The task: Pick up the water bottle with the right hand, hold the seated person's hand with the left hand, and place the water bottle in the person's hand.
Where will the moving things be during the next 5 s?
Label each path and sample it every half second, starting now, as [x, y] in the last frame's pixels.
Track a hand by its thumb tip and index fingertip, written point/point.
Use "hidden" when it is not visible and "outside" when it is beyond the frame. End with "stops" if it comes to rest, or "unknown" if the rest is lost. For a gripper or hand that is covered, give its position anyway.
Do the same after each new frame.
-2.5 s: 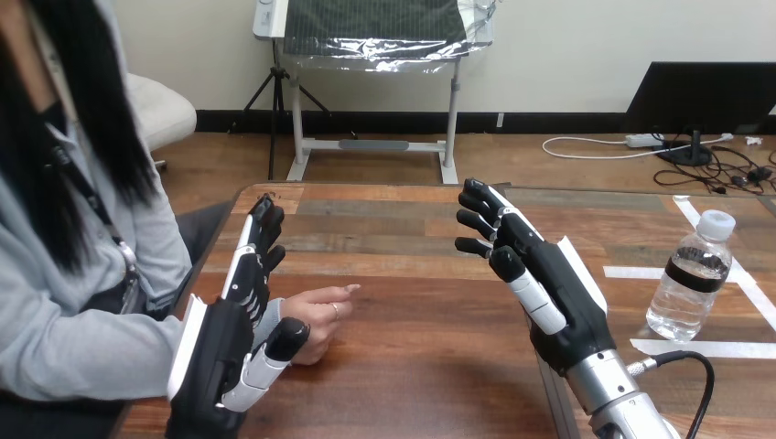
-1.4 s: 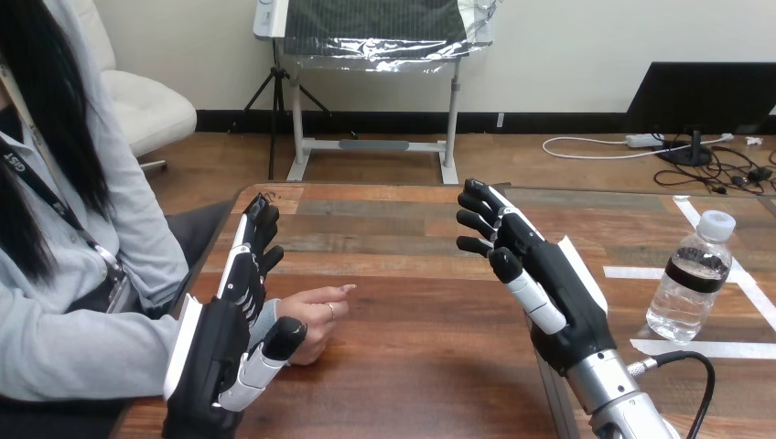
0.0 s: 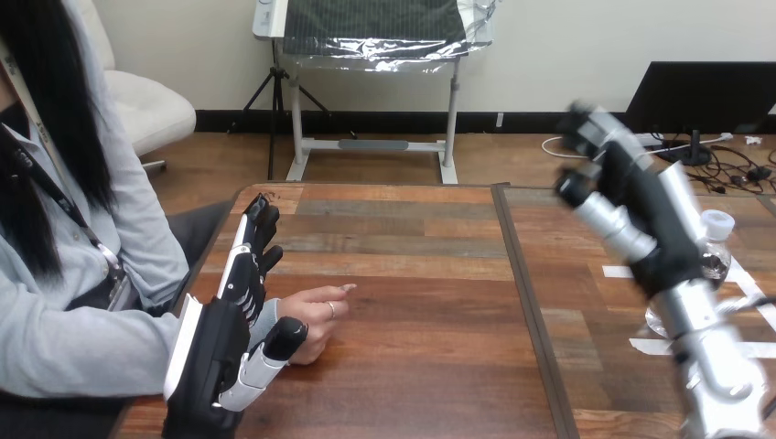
right robot hand: [563, 181]/[575, 108] [608, 131]/[635, 45] [631, 86]/[680, 0] [647, 57]/[723, 0] [675, 52]/[758, 0] [683, 75]/[771, 7] [664, 109]/[757, 41] [651, 140]/[743, 76] [648, 168]/[739, 106] [646, 192]/[733, 136] [644, 215]/[727, 167]

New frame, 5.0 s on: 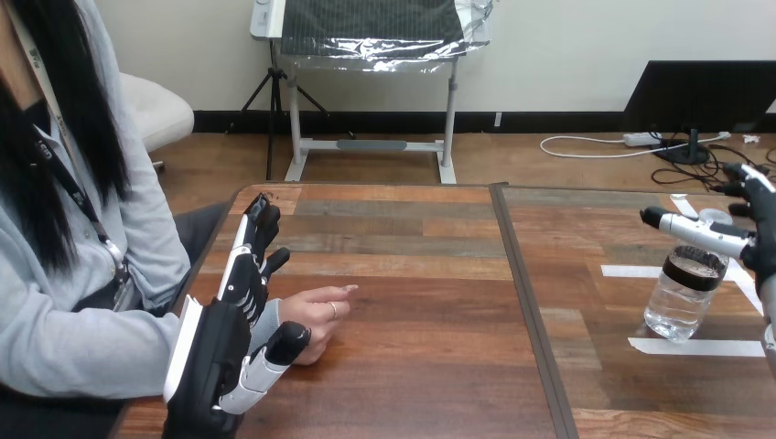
clear water bottle with black label: [689, 278] [688, 278] [687, 277] [686, 277] [680, 275] [679, 275] [679, 275] [682, 276] [679, 276] [669, 272] [657, 263]
left robot hand: [298, 330]/[262, 196] [296, 330]/[260, 195] [293, 331]/[258, 195] [291, 332]/[255, 195] [289, 333]/[254, 195] [287, 335]/[253, 198] [286, 339]/[252, 201] [285, 341]/[253, 203] [286, 342]/[255, 206] [287, 343]/[257, 207] [297, 345]/[262, 205]
right robot hand: [644, 215]/[727, 167] [642, 236]/[726, 190] [639, 256]/[721, 210] [636, 276]/[717, 230] [630, 286]/[707, 238] [632, 278]/[704, 233] [639, 270]/[701, 233] [647, 263]/[701, 237] [648, 257]/[698, 240] [640, 251]/[690, 237] [630, 243]/[681, 231]

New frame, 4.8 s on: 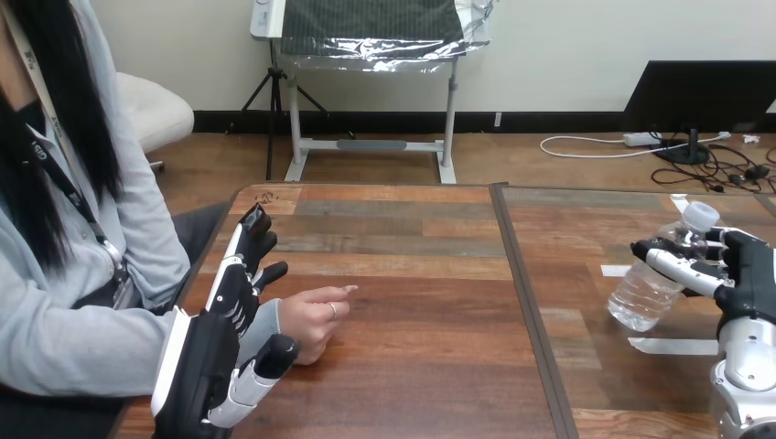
clear water bottle with black label: [662, 268] [647, 257] [628, 253] [601, 249] [576, 240] [563, 223] [560, 209] [557, 194] [551, 178] [548, 170] [552, 171]
left robot hand: [287, 343]/[258, 207] [321, 347]/[269, 200] [355, 358]/[276, 205] [338, 367]/[273, 211] [302, 370]/[260, 216] [269, 362]/[256, 221] [259, 358]/[263, 234] [257, 362]/[271, 252] [259, 376]/[273, 277] [261, 398]/[270, 303] [267, 411]/[272, 313]
right robot hand: [634, 247]/[685, 234] [622, 238]/[673, 224] [604, 233]/[655, 216] [577, 231]/[627, 211] [554, 222]/[603, 200] [541, 206]/[589, 182] [539, 193]/[583, 165] [536, 179]/[578, 148] [530, 166]/[573, 131] [527, 158]/[570, 119] [530, 161]/[574, 118]
person's hand with ring: [355, 287]/[348, 308] [356, 290]/[348, 310] [358, 293]/[348, 313] [358, 299]/[348, 316] [359, 300]/[349, 317] [362, 300]/[351, 317] [363, 304]/[350, 320] [363, 310]/[349, 324] [365, 314]/[349, 327] stops

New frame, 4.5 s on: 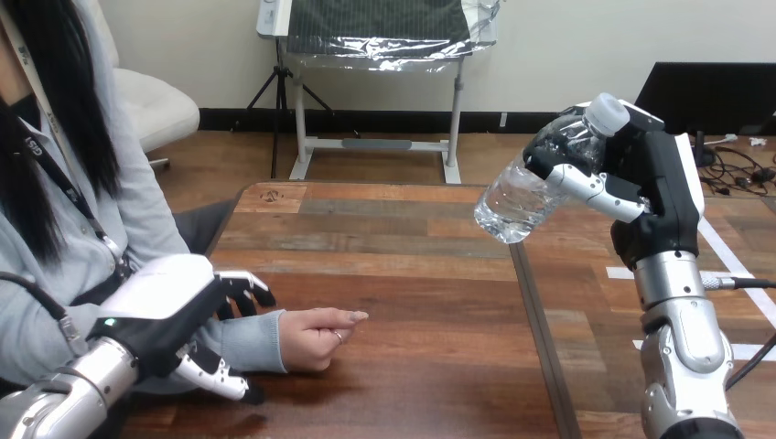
clear water bottle with black label: [548, 170] [552, 171] [565, 175] [570, 178] [569, 179] [560, 183] [537, 200] [514, 218] [491, 235] [469, 248] [451, 270]
left robot hand: [261, 398]/[270, 303] [267, 411]/[272, 313] [269, 412]/[269, 317] [268, 412]/[267, 317] [266, 414]/[266, 320] [262, 404]/[270, 327] [264, 401]/[274, 323] [267, 399]/[278, 319] [269, 397]/[283, 315] [267, 406]/[285, 320] [271, 405]/[287, 319]
right robot hand: [527, 158]/[570, 119] [530, 161]/[574, 118] [543, 165]/[584, 116] [548, 169]/[588, 115] [547, 169]/[587, 115] [537, 172]/[576, 120] [515, 188]/[550, 139] [493, 205]/[525, 158] [472, 221]/[500, 177] [450, 235]/[475, 193] [433, 256]/[455, 217]
person's hand with ring: [367, 315]/[350, 327] [369, 317]/[352, 329] [367, 319]/[350, 331] [369, 321]/[352, 334] [371, 323]/[353, 336] [377, 342]/[359, 355] [378, 331]/[374, 362] [379, 319]/[389, 368] [381, 308]/[404, 375] [378, 312]/[415, 392] [376, 306]/[421, 383]

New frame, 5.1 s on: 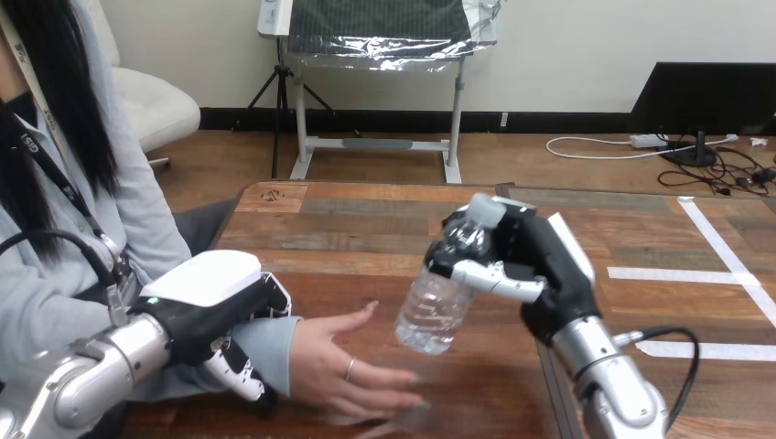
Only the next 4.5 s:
clear water bottle with black label: [447, 275] [421, 291] [410, 292] [415, 289] [417, 289] [422, 285] [428, 279] [430, 256] [433, 232] [434, 218]
left robot hand: [272, 404]/[287, 319] [280, 386]/[295, 303] [291, 369]/[306, 287] [298, 360]/[313, 280] [302, 358]/[318, 278] [308, 355]/[324, 274] [310, 350]/[326, 269] [321, 333]/[341, 244] [332, 315]/[356, 219] [338, 304]/[365, 204]
right robot hand: [429, 261]/[451, 222] [401, 278]/[422, 236] [382, 286]/[403, 240] [388, 280]/[407, 238] [390, 280]/[410, 236] [395, 274]/[415, 233] [401, 268]/[421, 226] [402, 248]/[419, 201] [403, 229]/[417, 177] [404, 217]/[416, 163]
person's hand with ring: [376, 304]/[422, 380] [382, 291]/[428, 357] [386, 302]/[428, 352] [388, 298]/[434, 348] [390, 296]/[436, 347] [395, 292]/[441, 342] [400, 285]/[447, 332] [403, 268]/[453, 310] [407, 250]/[458, 288] [409, 240]/[461, 274]

